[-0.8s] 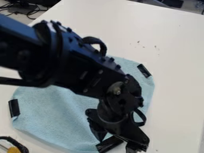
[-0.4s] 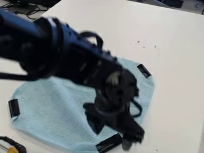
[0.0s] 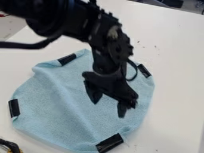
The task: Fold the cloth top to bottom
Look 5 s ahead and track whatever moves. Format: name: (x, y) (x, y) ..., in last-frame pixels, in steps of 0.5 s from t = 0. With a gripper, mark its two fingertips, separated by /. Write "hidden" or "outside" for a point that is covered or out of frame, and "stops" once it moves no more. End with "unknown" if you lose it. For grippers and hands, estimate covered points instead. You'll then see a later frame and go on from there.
light blue cloth with black taped corners: (84, 101) (84, 101) (84, 101) (84, 101) (84, 101) (83, 100) (84, 101) (86, 110) (89, 126) (90, 134) (91, 134)
black robot gripper: (95, 104)/(121, 118) (84, 89)/(107, 101) (73, 74)/(92, 85) (62, 59)/(78, 68) (65, 59)/(74, 64) (71, 58)/(74, 60) (77, 61)/(81, 62) (89, 93)/(93, 94) (107, 135)/(112, 136) (109, 152)/(125, 152) (106, 144)/(135, 152)

